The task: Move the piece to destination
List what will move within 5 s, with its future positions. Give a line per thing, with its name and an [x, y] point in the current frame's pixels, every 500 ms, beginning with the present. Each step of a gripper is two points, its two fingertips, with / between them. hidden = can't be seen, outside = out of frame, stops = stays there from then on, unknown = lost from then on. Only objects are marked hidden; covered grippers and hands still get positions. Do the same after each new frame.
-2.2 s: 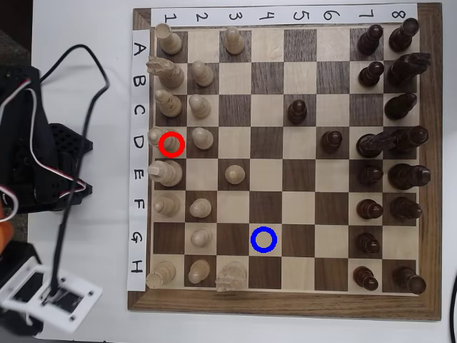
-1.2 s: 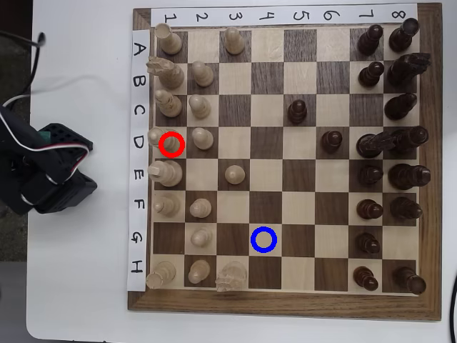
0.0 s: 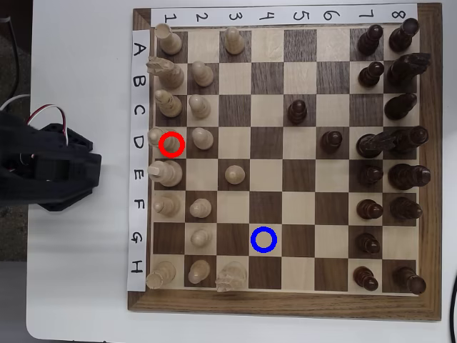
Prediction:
gripper: [114, 168]/[113, 180] [143, 165]/[143, 176] [155, 131]/[158, 157] [160, 136]/[164, 169] [156, 129]/[162, 156] [151, 121]/[159, 145] [150, 126]/[161, 145] [146, 131]/[159, 147] [142, 131]/[157, 148] [142, 130]/[160, 148] [145, 128]/[164, 145]

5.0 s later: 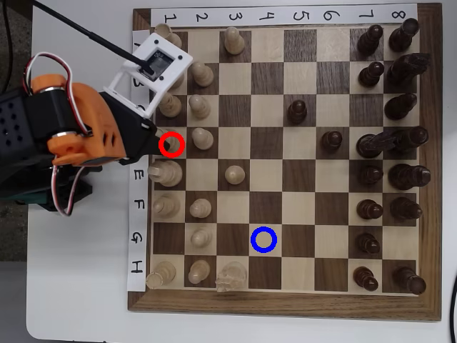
gripper: [145, 128]/[164, 145] [143, 130]/[162, 146] [147, 128]/[166, 143] [158, 130]/[176, 145] [158, 134]/[176, 149] [153, 135]/[171, 150] [152, 133]/[169, 146] [155, 131]/[171, 143] stops

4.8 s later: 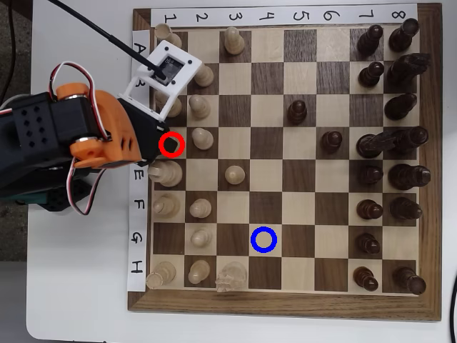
white chess queen: [165, 140] [165, 140] [166, 140] [163, 139] [163, 135] [171, 126] [195, 134] [224, 153] [247, 185] [256, 216] [258, 227]
gripper: [158, 132]/[170, 141] [158, 132]/[169, 141] [160, 133]/[171, 142] [153, 134]/[164, 143] [152, 129]/[163, 140] [155, 115]/[165, 125] [174, 116]/[185, 128] [214, 143]/[223, 158] [241, 178]/[248, 194] [252, 209]/[257, 226] [250, 218]/[254, 234]

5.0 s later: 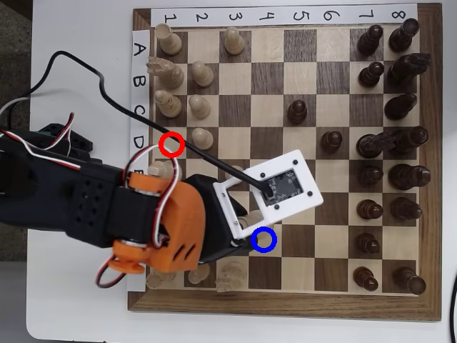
white chess queen: [258, 227] [258, 235] [258, 242] [262, 243] stops
gripper: [250, 218]/[254, 234] [257, 228]/[260, 244] [257, 237]/[260, 252] [262, 237]/[266, 252] [268, 242]/[271, 257] [257, 238]/[260, 253] [262, 234]/[266, 248] [271, 237]/[274, 252] [265, 240]/[268, 254] [261, 240]/[263, 254] [260, 237]/[263, 254]

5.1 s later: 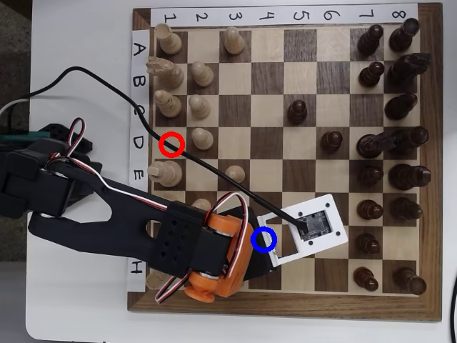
gripper: [262, 237]/[266, 254] [270, 239]/[283, 286] [253, 232]/[281, 306] [244, 220]/[277, 300] [198, 253]/[209, 311] outside outside outside [61, 319]/[59, 322] [49, 308]/[49, 308] [53, 294]/[53, 294]

